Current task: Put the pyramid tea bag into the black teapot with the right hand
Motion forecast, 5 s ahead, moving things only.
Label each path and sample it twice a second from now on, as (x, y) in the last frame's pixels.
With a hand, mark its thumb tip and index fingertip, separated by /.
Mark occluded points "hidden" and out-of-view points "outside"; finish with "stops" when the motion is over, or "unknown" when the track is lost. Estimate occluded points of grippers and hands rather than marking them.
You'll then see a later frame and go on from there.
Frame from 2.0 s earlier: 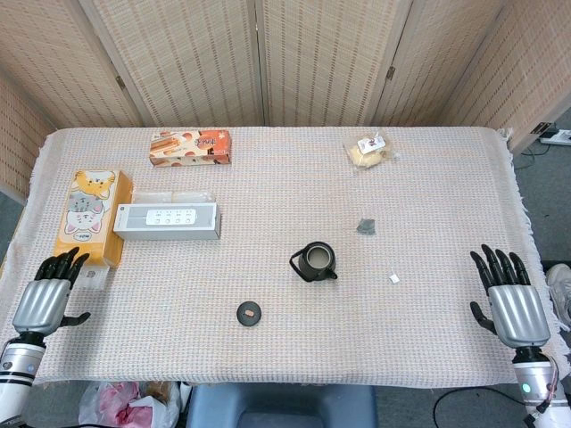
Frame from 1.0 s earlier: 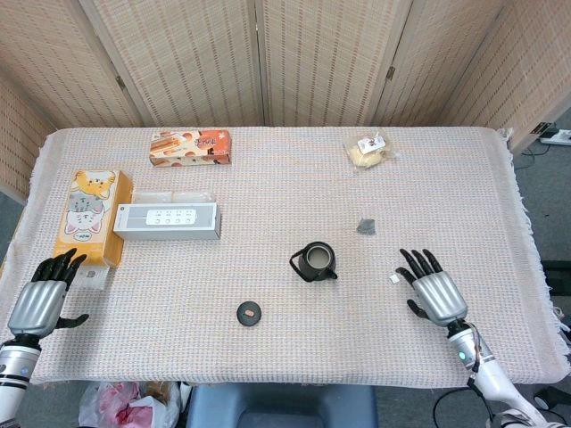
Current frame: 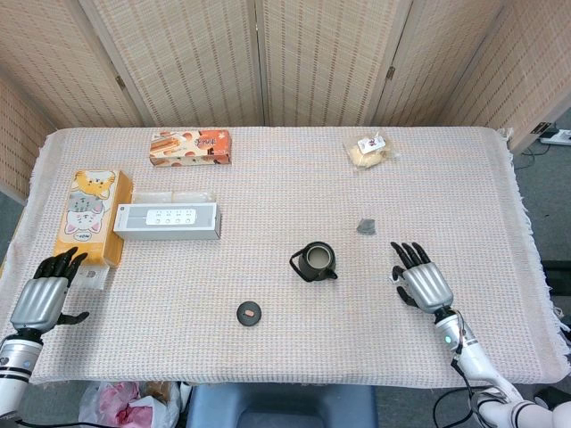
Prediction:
pyramid tea bag: (366, 226) (366, 226) (366, 226) (366, 226) (366, 226) (366, 226) (368, 231) (370, 248) (341, 245) (326, 250) (325, 239)
right robot hand: (398, 288)/(394, 278) (397, 284)/(392, 272) (396, 285)/(388, 271) (394, 287)/(388, 273) (394, 284)/(392, 276) (395, 280)/(393, 275) (392, 270)/(390, 266) (380, 248)/(379, 243) (364, 232)/(362, 226) (344, 230)/(342, 224) (331, 230)/(329, 225)

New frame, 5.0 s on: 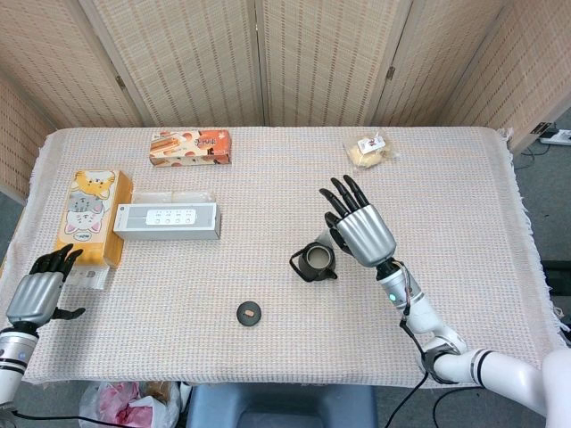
pyramid tea bag: (325, 239) (324, 242) (318, 254) (318, 256) stops
right robot hand: (331, 230)/(329, 225) (322, 234)/(319, 228) (317, 249)/(312, 243) (320, 262)/(315, 257) (344, 277)/(340, 272) (356, 309)/(329, 273) (366, 278)/(343, 248) (365, 258)/(345, 238) (354, 262)/(332, 246) (345, 263)/(324, 252) (340, 268)/(320, 264)

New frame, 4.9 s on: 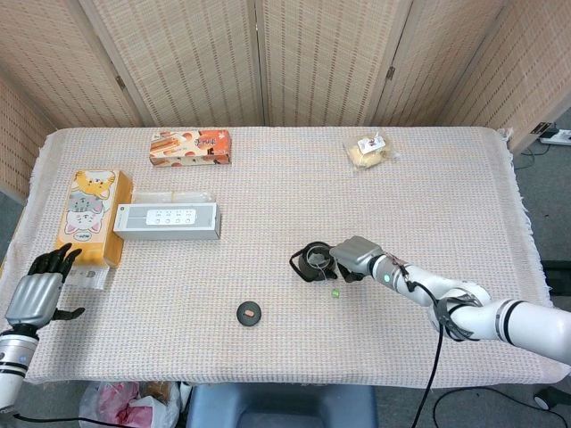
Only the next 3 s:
right robot hand: (340, 267)/(320, 265) (339, 269)/(318, 259) (338, 271)/(318, 260) (343, 267)/(324, 254) (368, 252)/(350, 229) (438, 263)/(427, 224) (461, 282)/(456, 236)

